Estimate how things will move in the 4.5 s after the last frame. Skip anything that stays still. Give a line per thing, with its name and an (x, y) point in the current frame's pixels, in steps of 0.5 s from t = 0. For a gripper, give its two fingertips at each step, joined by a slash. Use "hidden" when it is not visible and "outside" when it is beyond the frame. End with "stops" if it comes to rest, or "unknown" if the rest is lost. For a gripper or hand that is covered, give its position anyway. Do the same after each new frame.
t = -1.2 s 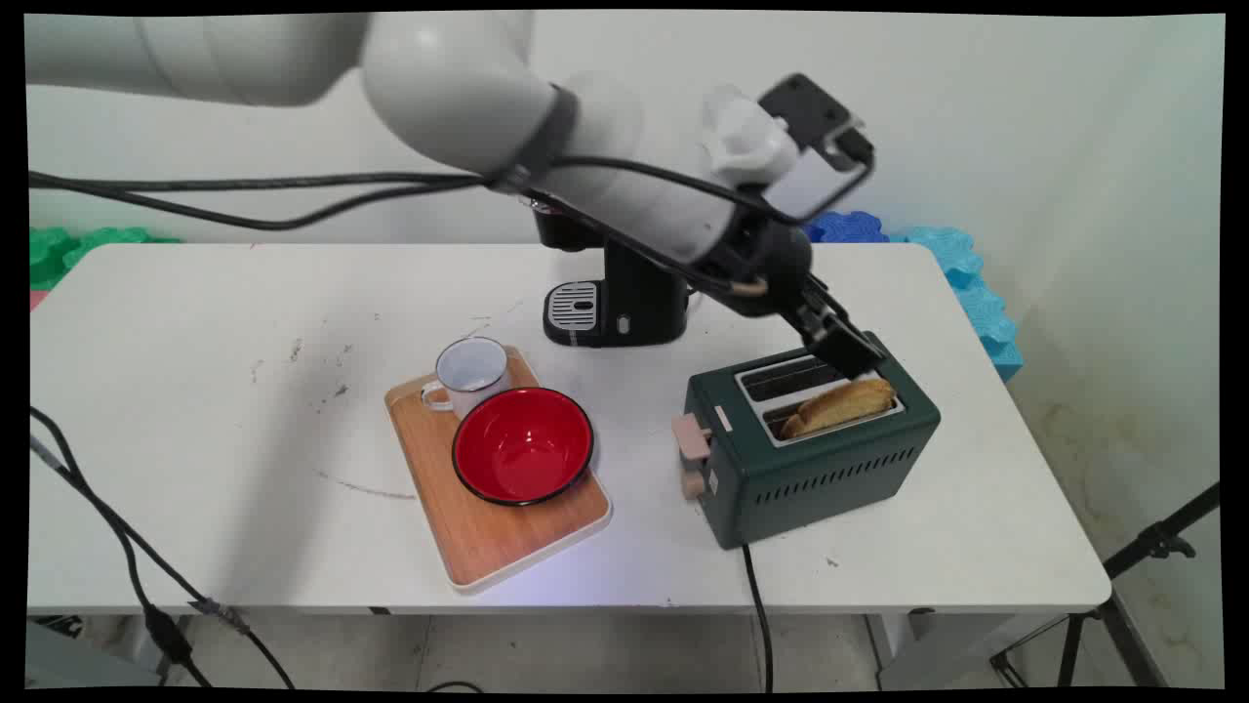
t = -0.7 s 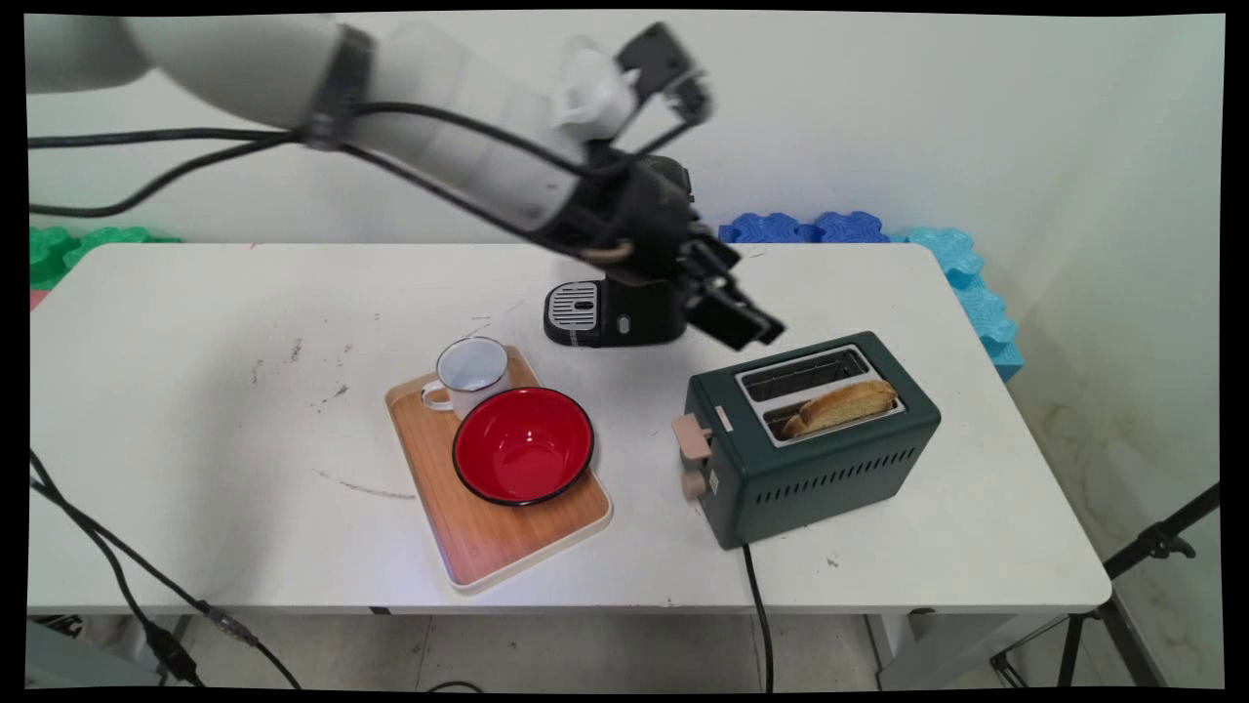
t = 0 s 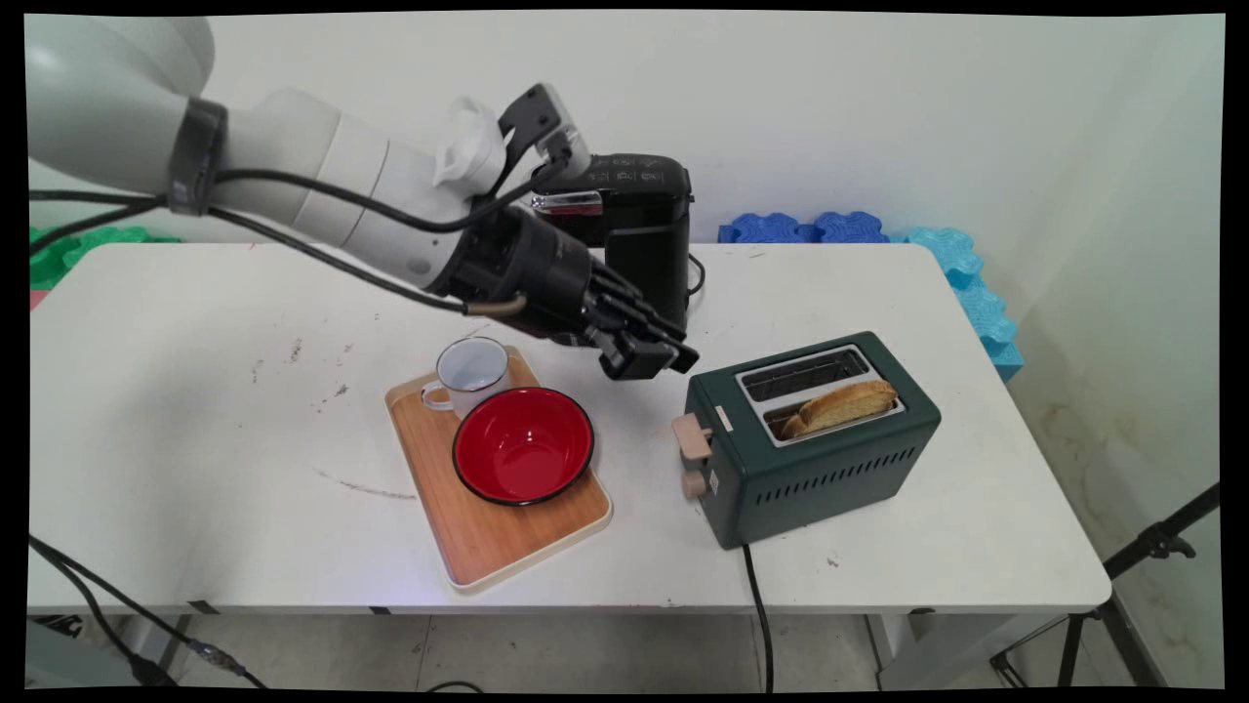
pink toaster lever: (691, 435) (691, 435) (691, 435) (691, 436) (693, 439) (693, 444) (693, 451) (693, 461) stops
black robot gripper: (683, 367)/(693, 357) (671, 391)/(681, 381) (671, 420)/(681, 410) (674, 427)/(684, 417) (680, 435)/(690, 425) (687, 442)/(697, 432) (689, 447)/(699, 437) (689, 458)/(699, 448) stops

